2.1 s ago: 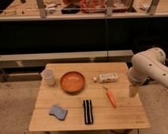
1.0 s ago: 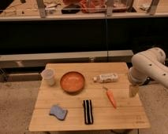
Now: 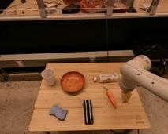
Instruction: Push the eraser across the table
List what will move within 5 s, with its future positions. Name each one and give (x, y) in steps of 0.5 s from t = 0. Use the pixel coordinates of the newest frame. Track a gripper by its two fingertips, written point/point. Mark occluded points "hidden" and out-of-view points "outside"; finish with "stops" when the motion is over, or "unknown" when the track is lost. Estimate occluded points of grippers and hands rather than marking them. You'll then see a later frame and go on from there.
robot's right gripper: (124, 103)/(118, 83) (119, 107)/(112, 88) (115, 110)/(107, 92) (115, 113)/(107, 94) (116, 115)/(106, 96) (115, 117)/(106, 98) (114, 117)/(105, 100) (110, 114)/(106, 104) (107, 111)/(107, 109) (106, 111)/(105, 110) (104, 111)/(103, 110)

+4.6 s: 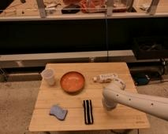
robot's right gripper: (105, 111)/(105, 110) (103, 111)/(103, 110) (101, 110)/(100, 109) (100, 110)/(100, 109) (99, 110)/(98, 109) (98, 110)/(97, 109) (97, 109)/(96, 109) (96, 109)/(95, 108) (94, 109)/(93, 108) (93, 109)/(92, 109) (92, 110)/(91, 109)

